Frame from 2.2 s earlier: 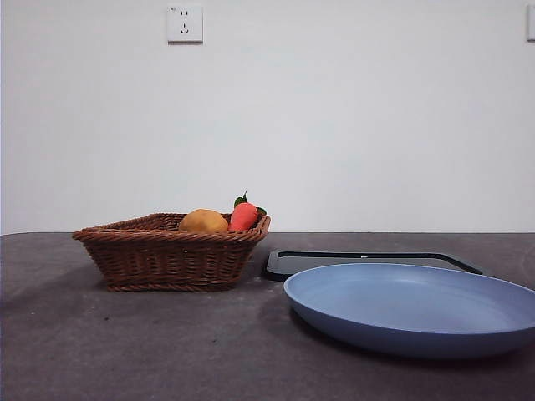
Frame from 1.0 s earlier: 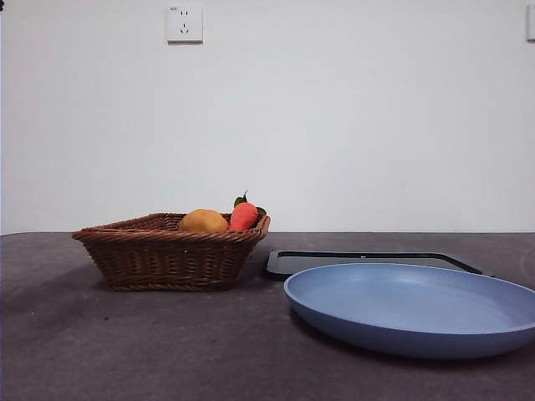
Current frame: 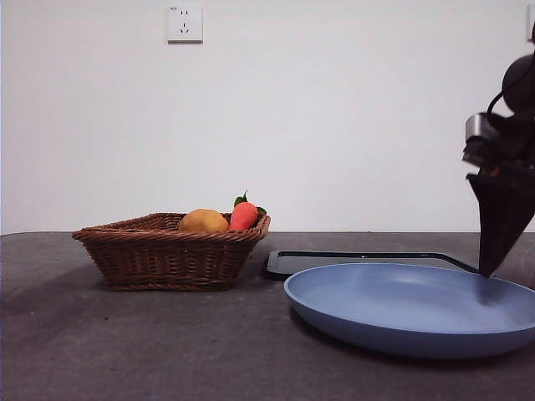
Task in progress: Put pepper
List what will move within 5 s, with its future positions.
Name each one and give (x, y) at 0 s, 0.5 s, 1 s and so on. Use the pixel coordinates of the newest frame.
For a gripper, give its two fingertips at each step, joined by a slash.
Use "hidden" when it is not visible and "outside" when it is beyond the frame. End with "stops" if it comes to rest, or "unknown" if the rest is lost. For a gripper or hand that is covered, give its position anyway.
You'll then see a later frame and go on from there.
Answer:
blue plate: (416, 309) (414, 288) (419, 199) (427, 107) (429, 89) (429, 89) (414, 130) (391, 174) (374, 194) (377, 199) (378, 197)
green pepper: hidden hidden hidden hidden hidden hidden hidden (262, 111) (362, 149) (369, 193) (371, 188)
left gripper: outside outside (59, 101)/(106, 68) (148, 175)/(197, 166) (165, 260)/(211, 257) (165, 266)/(198, 264) (175, 178)/(207, 180) (245, 114)/(284, 117) (341, 157)/(386, 158) (339, 206)/(388, 207) (277, 76)/(330, 84)
right gripper: (486, 277)/(533, 288) (496, 278)/(513, 285) (508, 181)/(524, 189) (525, 95)/(533, 104) (531, 77)/(533, 86) (531, 77)/(533, 86) (507, 119)/(514, 127) (476, 168)/(485, 173) (459, 193)/(467, 197) (465, 196)/(472, 200) (467, 192)/(471, 203)

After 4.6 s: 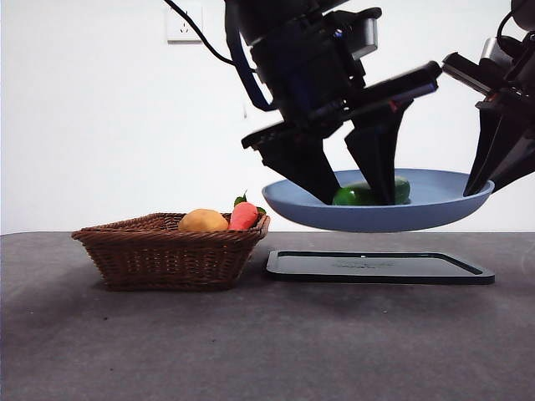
blue plate: (378, 200) (379, 196) (380, 222) (380, 249) (380, 253) stops
green pepper: (371, 193) (371, 187) (375, 217) (376, 244) (376, 249) stops
left gripper: (337, 206)/(390, 206) (260, 38)/(313, 49) outside outside outside outside outside outside outside outside outside
right gripper: (466, 196)/(474, 200) (467, 191)/(471, 204) (455, 219)/(457, 232) (448, 247)/(453, 258) (457, 169)/(480, 180) outside outside outside outside outside outside

